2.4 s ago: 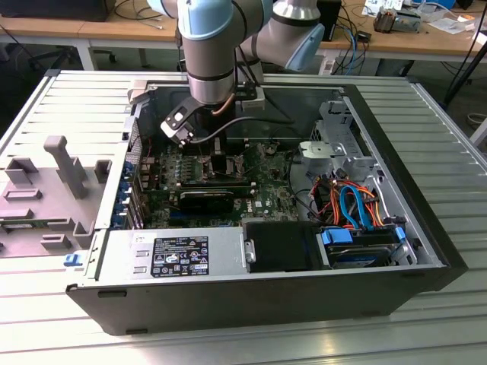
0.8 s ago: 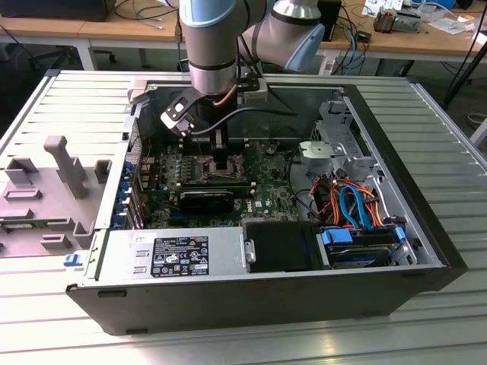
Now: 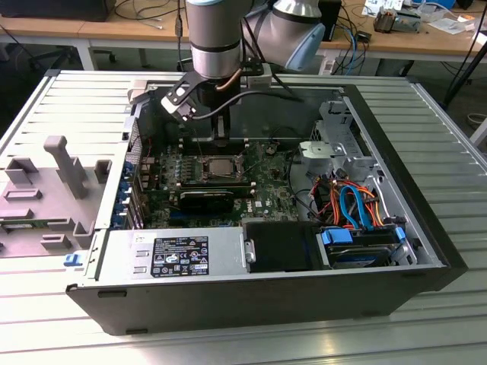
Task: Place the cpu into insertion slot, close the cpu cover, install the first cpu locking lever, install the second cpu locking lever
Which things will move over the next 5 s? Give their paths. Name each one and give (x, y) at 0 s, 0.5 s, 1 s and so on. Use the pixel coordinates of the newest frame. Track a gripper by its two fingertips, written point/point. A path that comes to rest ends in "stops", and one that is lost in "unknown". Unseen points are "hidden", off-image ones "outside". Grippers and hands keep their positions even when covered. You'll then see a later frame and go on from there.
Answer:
gripper: (223, 153)/(223, 153) (223, 151)/(223, 151) (223, 151)/(223, 151) (223, 151)/(223, 151) (223, 151)/(223, 151) (225, 150)/(225, 150) (229, 148)/(229, 148) (234, 147)/(234, 147) (239, 146)/(239, 146) (244, 145)/(244, 145) (250, 145)/(250, 144)

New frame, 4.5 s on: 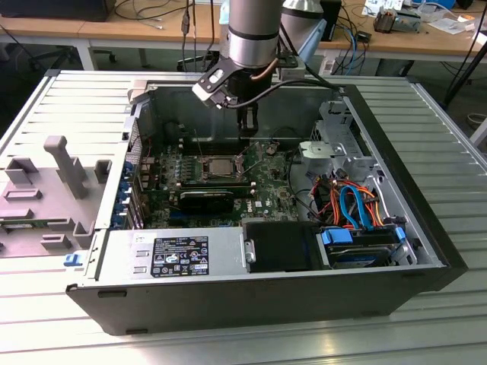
gripper: (244, 145)/(244, 145) (250, 145)/(250, 144) (256, 144)/(256, 144) (263, 144)/(263, 144) (269, 144)/(269, 143) (272, 145)/(272, 145) (271, 149)/(271, 149) stops

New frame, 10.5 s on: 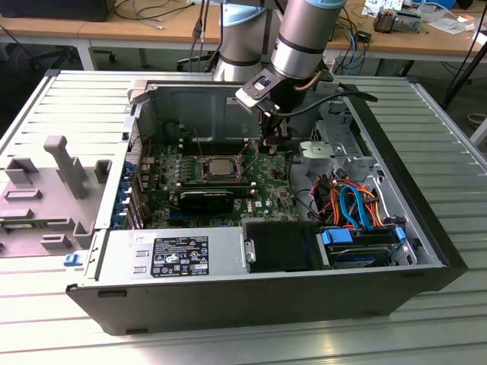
gripper: (263, 152)/(263, 152) (262, 152)/(262, 152) (261, 152)/(261, 152) (261, 152)/(260, 152) (259, 152)/(259, 152) (258, 152)/(258, 152) (256, 152)/(256, 152) (255, 152)/(255, 152) stops

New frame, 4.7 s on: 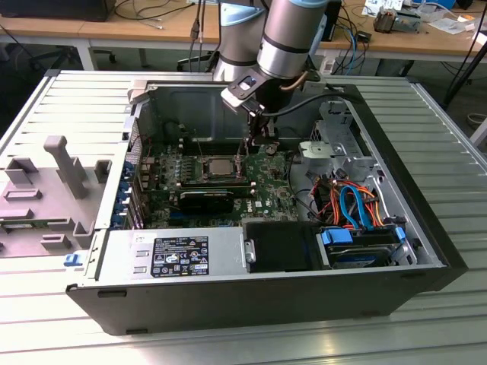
metal cpu cover: (242, 154) (241, 154) (241, 154) (240, 154) (239, 154) (236, 156) (232, 159) (228, 161) (224, 164) stops
gripper: (252, 152)/(252, 152) (251, 152)/(251, 152) (250, 152)/(249, 152) (248, 152)/(248, 152) (247, 152)/(247, 152) (245, 152)/(245, 152) (244, 152)/(244, 152) (243, 152)/(243, 152) stops

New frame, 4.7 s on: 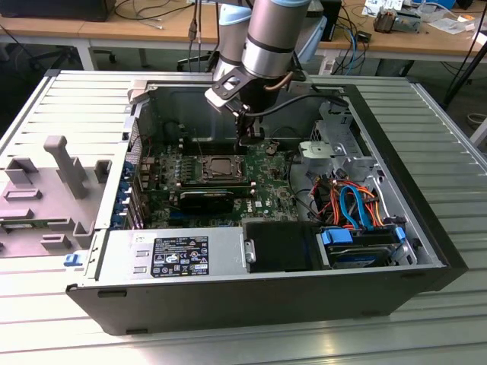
gripper: (240, 152)/(240, 152) (239, 152)/(239, 152) (238, 152)/(238, 152) (238, 152)/(237, 152) (235, 153)/(235, 152) (233, 153)/(233, 152) (232, 153)/(231, 152) stops

